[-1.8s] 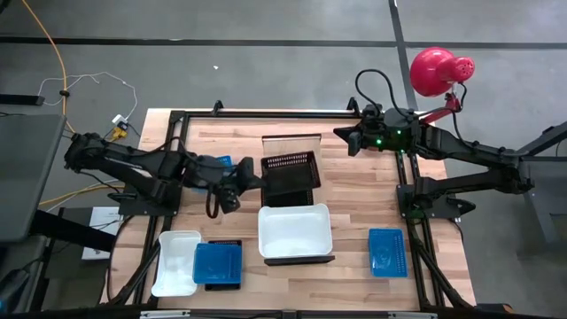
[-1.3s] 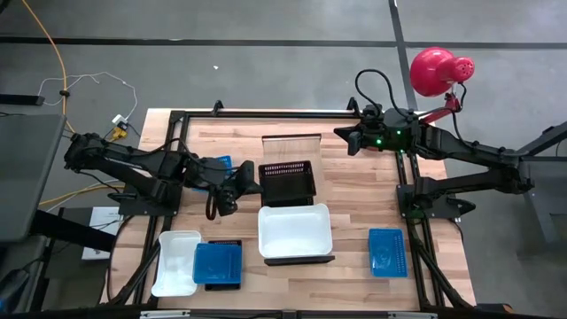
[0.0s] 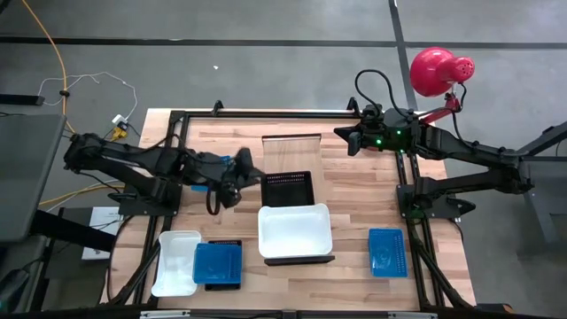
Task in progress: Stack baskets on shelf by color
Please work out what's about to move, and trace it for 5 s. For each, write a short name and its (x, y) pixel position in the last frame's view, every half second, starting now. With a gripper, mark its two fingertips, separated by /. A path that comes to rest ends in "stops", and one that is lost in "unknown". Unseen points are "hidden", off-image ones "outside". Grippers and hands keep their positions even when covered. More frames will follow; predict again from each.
blue basket: (212, 174) (212, 174) (212, 174) (212, 174) (212, 174) (212, 174) (212, 172) (213, 170) (215, 155) (234, 128) (272, 145)
robot's left gripper: (265, 175)/(261, 180) (235, 127)/(238, 137) (221, 164)/(227, 168) (193, 159)/(201, 159) (184, 163)/(192, 163) (183, 164)/(192, 164) (189, 167)/(197, 166) (195, 169)/(197, 169) (192, 149)/(192, 149) (217, 118)/(217, 118) (258, 141)/(258, 141)

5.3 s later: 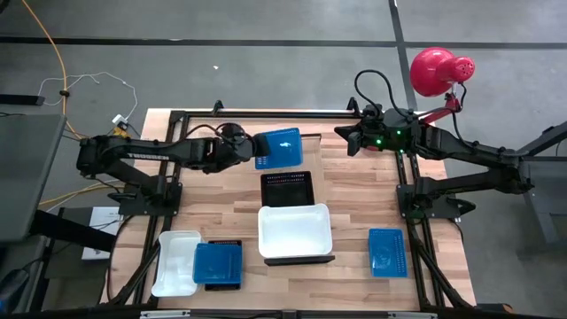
robot's left gripper: (261, 142)/(261, 142) (264, 146)/(264, 146) (264, 146)/(268, 145) (254, 133)/(262, 132) (229, 123)/(232, 132) (204, 126)/(204, 133) stops
robot's right gripper: (334, 130)/(334, 130) (334, 130)/(334, 130) (334, 130)/(334, 130) (334, 130)/(334, 130) (330, 125)/(330, 125) (329, 127)/(329, 127) (339, 174)/(339, 174) (377, 226)/(380, 214) (382, 239)/(384, 226) (387, 235)/(389, 223) (387, 234)/(388, 228)

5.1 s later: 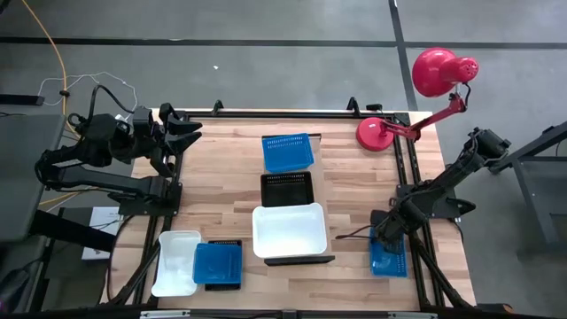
blue basket: (387, 252) (392, 233) (345, 170) (298, 148) (290, 148) (290, 152) stops
robot's right gripper: (389, 233)/(389, 231) (404, 219)/(404, 219) (363, 169)/(363, 169) (315, 150)/(315, 150) (311, 150)/(311, 150) (310, 154)/(310, 154) (311, 156)/(311, 156) (311, 155)/(311, 155) (306, 150)/(314, 148) (338, 167)/(345, 160) (334, 180)/(337, 172)

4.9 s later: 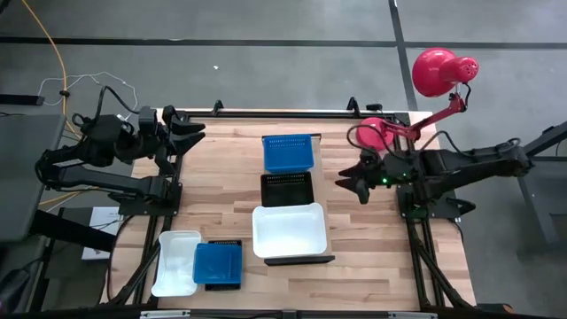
blue basket: (218, 263) (218, 263) (218, 263) (218, 263) (218, 263) (218, 263) (218, 263) (219, 262) (215, 209) (233, 150) (265, 141)
robot's left gripper: (207, 126)/(207, 133) (216, 130)/(216, 137) (217, 132)/(218, 140) (231, 174)/(232, 180) (189, 241)/(195, 244) (191, 252)/(198, 254) (192, 256)/(199, 258) (199, 250)/(200, 250) (191, 203)/(191, 203) (202, 133)/(202, 133) (265, 124)/(266, 124)
robot's right gripper: (335, 182)/(339, 175) (330, 175)/(332, 163) (330, 173)/(332, 161) (330, 173)/(332, 161) (330, 173)/(332, 161) (329, 165)/(332, 153) stops

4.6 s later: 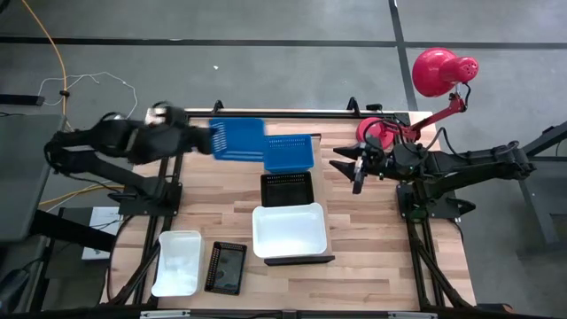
blue basket: (237, 139) (272, 142) (290, 144) (286, 147) (287, 149) stops
robot's left gripper: (216, 129)/(216, 129) (270, 126)/(270, 126) (264, 135)/(264, 135) (264, 134)/(265, 134) (265, 133)/(270, 134) (270, 119)/(274, 120) (288, 128)/(288, 128) (286, 124)/(286, 124) (286, 120)/(286, 120) (257, 142)/(257, 142) (232, 200)/(232, 203)

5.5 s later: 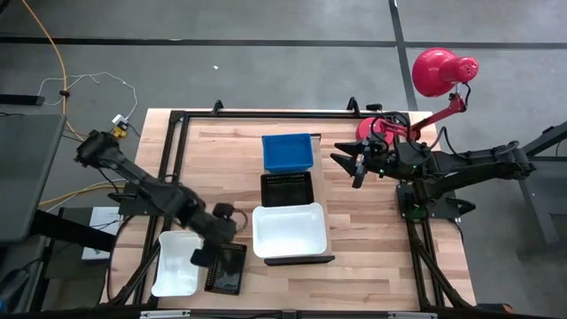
black basket: (226, 268) (226, 268) (225, 266) (230, 218) (236, 170) (246, 148) (263, 165) (280, 181) (284, 185) stops
robot's left gripper: (231, 239)/(226, 251) (229, 239)/(224, 251) (225, 240)/(224, 244) (214, 215)/(214, 215) (198, 142)/(198, 142) (241, 155)/(241, 155) (257, 188)/(257, 188) (263, 191)/(263, 191) (263, 192)/(263, 192) (259, 188)/(264, 188) (253, 152)/(259, 155)

